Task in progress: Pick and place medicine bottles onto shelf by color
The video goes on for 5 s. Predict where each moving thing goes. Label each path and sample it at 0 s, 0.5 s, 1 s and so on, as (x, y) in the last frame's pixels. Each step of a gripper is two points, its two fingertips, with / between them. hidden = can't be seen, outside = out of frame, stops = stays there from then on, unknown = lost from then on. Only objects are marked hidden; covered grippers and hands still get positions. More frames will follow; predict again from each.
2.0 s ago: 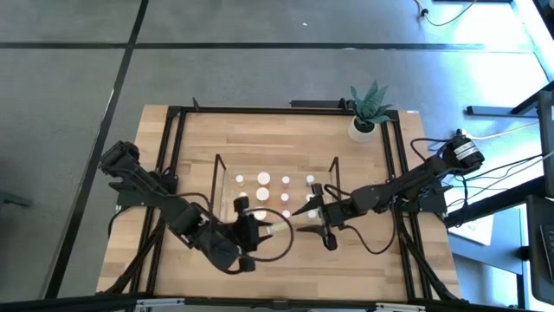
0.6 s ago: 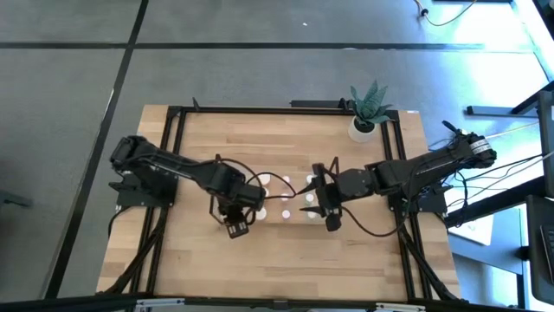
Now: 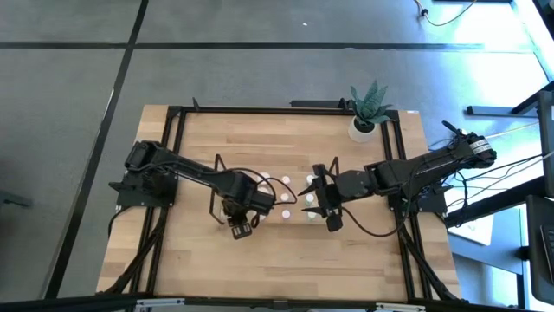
robot's left gripper: (233, 217)/(234, 222) (234, 214)/(235, 220) (234, 212)/(236, 218) (234, 212)/(236, 218) (233, 212)/(235, 217) (234, 212)/(236, 218) (234, 211)/(236, 219) (236, 205)/(239, 215) (233, 201)/(236, 214) (231, 187)/(232, 193) (214, 172)/(214, 173)

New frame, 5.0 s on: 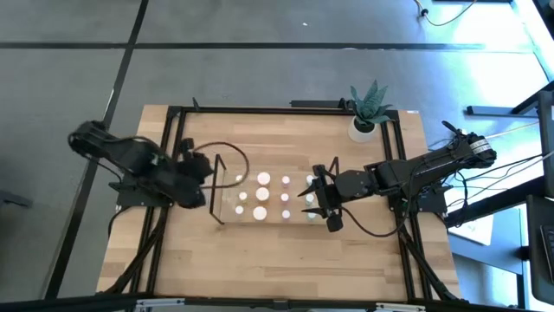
robot's left gripper: (214, 172)/(214, 173) (215, 170)/(215, 170) (210, 175)/(210, 175) (204, 173)/(204, 174) (202, 173)/(202, 173) (213, 184)/(213, 184) (215, 179)/(215, 179) stops
robot's right gripper: (302, 211)/(298, 197) (305, 200)/(304, 191) (354, 178)/(354, 178) (373, 176)/(373, 176) (377, 177)/(377, 177) (358, 190)/(358, 190) (353, 201)/(353, 201) stops

